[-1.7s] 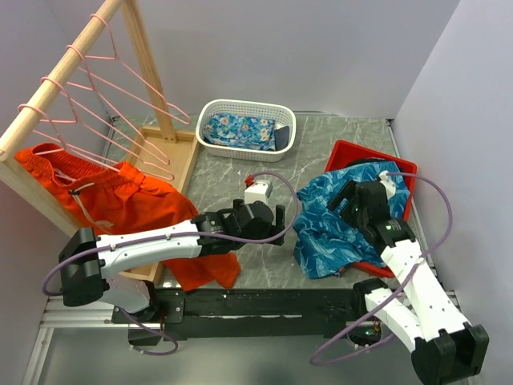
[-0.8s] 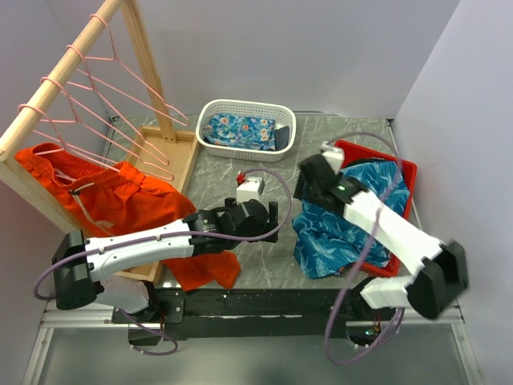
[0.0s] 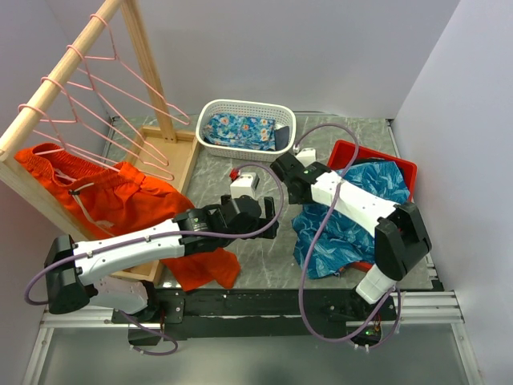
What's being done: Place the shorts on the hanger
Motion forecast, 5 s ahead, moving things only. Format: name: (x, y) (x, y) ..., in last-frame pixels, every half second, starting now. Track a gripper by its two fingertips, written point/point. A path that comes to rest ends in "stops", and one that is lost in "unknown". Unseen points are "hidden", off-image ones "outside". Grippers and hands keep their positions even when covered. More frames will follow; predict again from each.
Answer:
blue leaf-patterned shorts: (345, 218) (345, 218) (342, 220) (340, 216) (338, 214) (334, 210) (333, 202) (333, 179) (320, 163) (300, 197) (292, 218)
robot's left gripper: (248, 221)/(276, 224) (249, 221)/(277, 224) (260, 222)/(286, 224) (285, 204)/(307, 200) (294, 182)/(316, 178) (313, 180)/(335, 180) (314, 191)/(334, 193) (303, 190)/(303, 190) (278, 75)/(278, 75) (279, 172)/(284, 172) (244, 152)/(274, 151)
robot's right gripper: (302, 199)/(321, 198) (301, 200)/(317, 199) (328, 175)/(328, 175) (332, 154)/(332, 154) (330, 153)/(330, 153) (327, 143)/(327, 143) (346, 123)/(346, 123) (364, 110)/(364, 110) (417, 81)/(417, 81) (363, 160)/(363, 160) (333, 186)/(350, 197)

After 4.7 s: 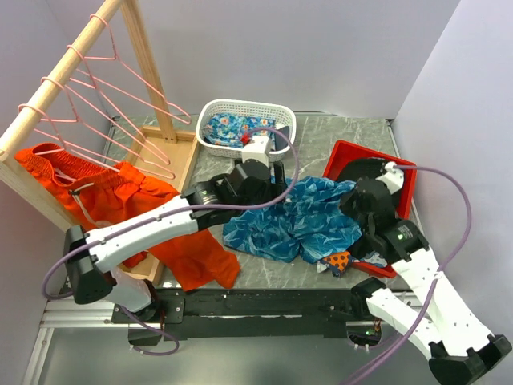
pink wire hanger: (101, 138) (101, 138) (101, 138) (101, 138) (101, 138) (101, 138) (101, 138) (104, 123) (113, 117) (123, 100) (128, 88)
pink wire hanger: (117, 107) (117, 107) (117, 107) (117, 107) (117, 107) (117, 107) (117, 107) (117, 107) (117, 107) (125, 95) (130, 86)
robot's left gripper: (262, 183)/(285, 186) (203, 136)/(234, 128) (135, 141)/(164, 123) (119, 137)/(148, 118) (98, 147)/(127, 126) (101, 141)/(128, 120) (107, 140)/(130, 121) (123, 130)/(133, 122) (130, 122)/(131, 121) (138, 105)/(138, 105) (144, 88)/(144, 88)
robot's right gripper: (344, 195)/(345, 195) (329, 182)/(351, 196) (318, 183)/(341, 196) (315, 186)/(338, 197) (311, 188)/(334, 199) (310, 188)/(333, 199) (309, 189)/(332, 200) stops

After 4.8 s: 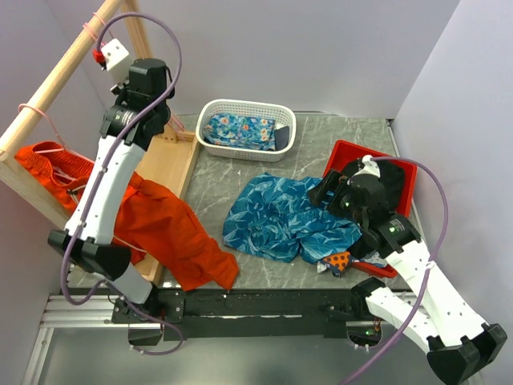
pink wire hanger: (128, 88) (127, 87) (125, 87) (125, 91) (132, 99) (156, 110) (197, 106) (237, 105) (260, 159) (265, 210) (268, 215)
pink wire hanger: (130, 87) (130, 84) (130, 81) (130, 81) (129, 81) (127, 76) (131, 65) (127, 67) (123, 74) (125, 76) (128, 78)
pink wire hanger: (130, 79) (131, 79) (132, 79) (132, 79) (131, 78) (130, 74) (131, 64) (128, 65) (125, 72) (126, 75) (130, 77)
robot's left gripper: (142, 93)/(143, 93) (142, 91)/(144, 89) (131, 91)/(132, 91) (124, 91)/(124, 91) (133, 101)/(133, 101) (158, 111)/(158, 111) (211, 111)/(211, 111) (255, 112)/(255, 112) (268, 171)/(268, 171) (255, 219)/(255, 219) (268, 219)/(268, 219)
robot's right gripper: (309, 192)/(333, 202) (309, 193)/(333, 202) (308, 193)/(332, 202) (307, 193)/(331, 202) (306, 193)/(330, 203) (305, 195)/(329, 204) (306, 194)/(330, 203) (307, 194)/(331, 202) (325, 195)/(350, 207) (335, 196)/(356, 208) (333, 196)/(350, 205)

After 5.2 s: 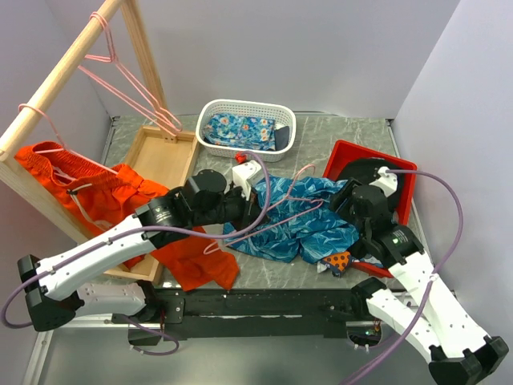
blue leaf-patterned shorts: (291, 218) (291, 218) (291, 218) (291, 218) (292, 218) (296, 218) (299, 217) (304, 211) (303, 201) (301, 199) (289, 185)
pink wire hanger: (271, 214) (273, 205) (281, 205) (286, 202) (290, 206) (293, 207) (293, 203) (296, 184) (293, 170) (295, 169) (297, 167)
robot's left gripper: (270, 219)/(270, 219) (271, 211)/(271, 211) (277, 211)/(277, 211) (283, 206)/(283, 206) (290, 210)/(290, 210) (296, 214)/(296, 214) (292, 210)/(292, 210) (296, 190)/(296, 190) (291, 182)/(291, 182) (292, 187)/(292, 187) (296, 185)/(296, 185)
robot's right gripper: (333, 196)/(350, 205) (333, 197)/(351, 206) (333, 196)/(351, 206) (336, 196)/(353, 207) (340, 188)/(356, 200) (339, 188)/(349, 197) (332, 179)/(333, 180) (314, 140)/(314, 140) (334, 119)/(352, 132) (324, 124)/(329, 128) (304, 106)/(309, 108)

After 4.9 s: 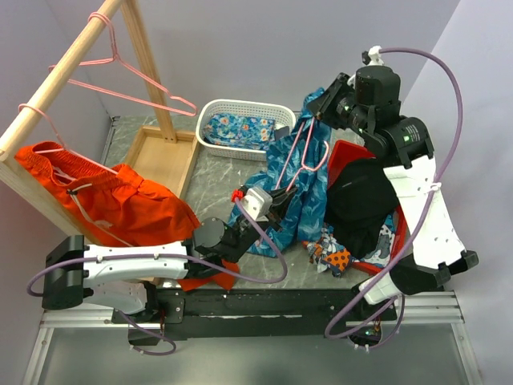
blue leaf-patterned shorts: (289, 186) (285, 181) (286, 183) (292, 187) (294, 188) (295, 187) (300, 186) (308, 183) (310, 182) (310, 183) (305, 189)
pink wire hanger: (298, 167) (291, 170) (308, 184) (323, 184) (326, 184) (328, 183) (331, 179) (339, 174) (339, 173) (337, 172) (323, 172)
robot's left gripper: (296, 185)/(296, 185) (291, 183)/(291, 183) (278, 180)/(299, 193) (262, 177)/(272, 176) (267, 198)/(277, 192) (276, 209)/(285, 202) (287, 217)/(291, 214) (293, 228)/(293, 228) (285, 227)/(285, 227) (292, 224)/(292, 224) (308, 185)/(311, 185)
robot's right gripper: (308, 106)/(311, 108) (293, 137)/(298, 138) (310, 156)/(310, 156) (329, 160)/(330, 160) (333, 161)/(334, 162) (337, 162)/(337, 162) (339, 158)/(340, 159) (356, 150)/(357, 150) (361, 149)/(361, 149) (360, 147)/(361, 148) (338, 150)/(338, 151)

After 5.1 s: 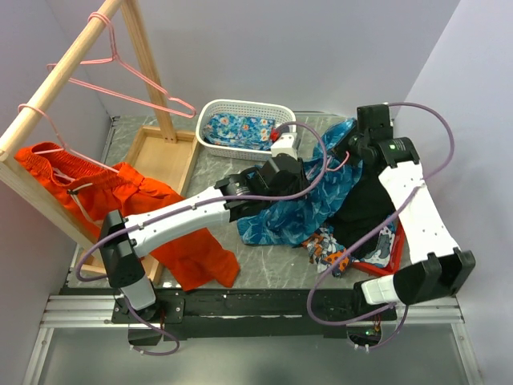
blue leaf-patterned shorts: (303, 191) (302, 198) (301, 201) (301, 201) (300, 201) (298, 198) (295, 195) (293, 193) (289, 193) (293, 189) (290, 194)
pink wire hanger: (319, 172) (312, 178) (306, 184) (306, 184) (306, 184) (305, 180) (303, 174) (298, 165) (285, 143) (271, 117) (273, 122)
robot's left gripper: (303, 186)/(309, 186) (290, 193)/(310, 198) (261, 221)/(276, 224) (264, 239)/(279, 243) (276, 221)/(286, 225) (286, 212)/(296, 216) (303, 217)/(303, 217) (307, 208)/(307, 208) (306, 177)/(306, 177) (316, 152)/(316, 152) (313, 151)/(313, 151)
robot's right gripper: (331, 152)/(331, 153) (315, 162)/(315, 163) (313, 163)/(313, 164) (313, 163)/(313, 164) (309, 164)/(309, 165) (303, 165)/(303, 166) (296, 161)/(297, 161) (297, 138)/(318, 148) (329, 103)/(352, 121) (308, 124)/(326, 141) (288, 144)/(307, 158)

